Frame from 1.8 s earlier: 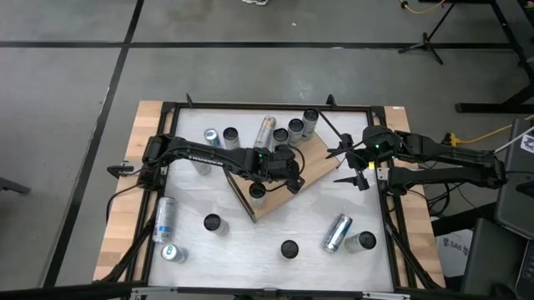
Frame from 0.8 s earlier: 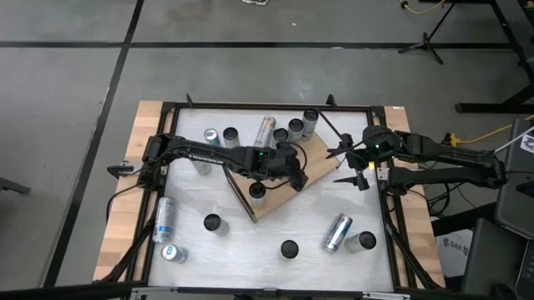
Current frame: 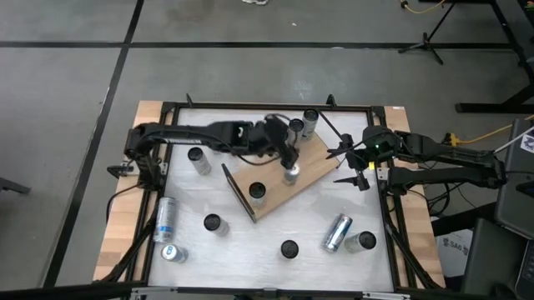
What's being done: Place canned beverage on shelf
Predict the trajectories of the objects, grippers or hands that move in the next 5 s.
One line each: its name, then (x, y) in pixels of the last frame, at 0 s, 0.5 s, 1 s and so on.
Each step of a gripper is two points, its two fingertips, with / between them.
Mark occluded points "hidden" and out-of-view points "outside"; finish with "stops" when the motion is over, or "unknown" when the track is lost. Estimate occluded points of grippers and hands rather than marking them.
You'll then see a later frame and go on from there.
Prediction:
robot's left gripper: (285, 137)/(299, 149) (269, 101)/(283, 111) (254, 92)/(269, 98) (259, 108)/(273, 114) (260, 117)/(274, 123) (261, 118)/(274, 124) (256, 122)/(269, 129) (256, 129)/(269, 136) (254, 134)/(267, 141) stops

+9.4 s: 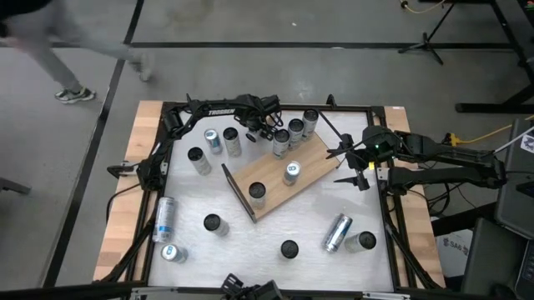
silver can with black top: (264, 127) (264, 123) (264, 119) (268, 117) (275, 115) (281, 114) (289, 119) (297, 129) (305, 139) stops
robot's left gripper: (253, 129)/(264, 135) (254, 130)/(263, 135) (256, 129)/(265, 132) (255, 112)/(265, 115) (261, 98)/(270, 99) (272, 112)/(281, 113) (281, 132)/(289, 133) (292, 142)/(299, 142) (298, 148)/(306, 146) stops
robot's right gripper: (333, 181)/(327, 160) (333, 181)/(327, 160) (332, 180)/(325, 158) (330, 177)/(325, 155) (323, 162)/(323, 139) (320, 154)/(320, 131) (314, 146)/(316, 124) (311, 139)/(315, 118) (310, 144)/(312, 124) (308, 152)/(307, 131) (307, 146)/(308, 126)

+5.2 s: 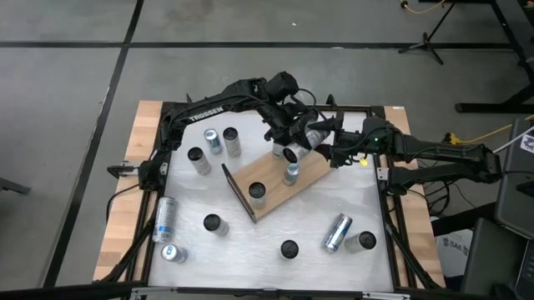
silver can with black top: (307, 142) (306, 141) (306, 140) (305, 140) (303, 146) (304, 141) (306, 127) (311, 118) (319, 112) (313, 117) (307, 127)
robot's left gripper: (299, 151)/(308, 149) (299, 151)/(309, 148) (298, 150)/(310, 147) (299, 148)/(310, 148) (301, 132)/(310, 134) (296, 101)/(301, 108) (287, 80)/(288, 96) (279, 87)/(277, 108) (298, 89)/(296, 113) (303, 88)/(301, 114) (300, 98)/(297, 122)
robot's right gripper: (307, 145)/(308, 126) (306, 142)/(307, 128) (306, 143)/(307, 129) (306, 144)/(307, 129) (307, 148)/(307, 133) (306, 148)/(307, 132) (305, 134)/(310, 118) (307, 127)/(312, 112) (313, 124)/(316, 108) (309, 130)/(311, 115) (304, 142)/(307, 128)

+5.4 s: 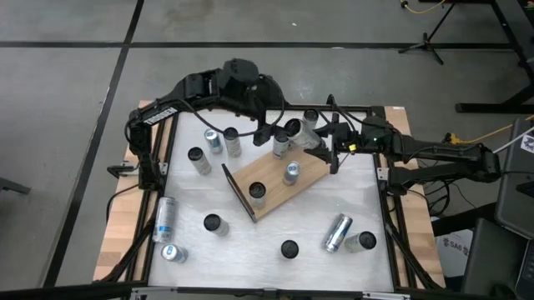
silver can with black top: (303, 135) (303, 136) (303, 138) (304, 140) (302, 138) (300, 136) (291, 143) (279, 156) (272, 165) (273, 169) (273, 171)
robot's left gripper: (291, 108)/(291, 132) (291, 118)/(293, 140) (296, 124)/(297, 146) (299, 128)/(300, 150) (300, 132)/(300, 148) (298, 133)/(300, 147) (275, 139)/(280, 150) (262, 152)/(271, 160) (266, 159)/(276, 166) (266, 163)/(276, 172) (266, 164)/(277, 173)
robot's right gripper: (304, 148)/(306, 133) (305, 149)/(306, 135) (305, 152)/(305, 138) (305, 154)/(306, 140) (305, 154)/(306, 140) (306, 153)/(307, 135) (318, 142)/(322, 124) (318, 143)/(322, 125) (319, 148)/(322, 130) stops

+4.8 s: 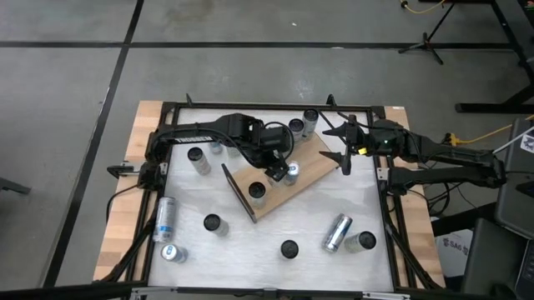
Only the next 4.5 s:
robot's left gripper: (265, 163)/(276, 172) (267, 168)/(277, 178) (268, 175)/(277, 185) (268, 177)/(277, 188) (268, 178)/(278, 190) (269, 178)/(280, 190) stops

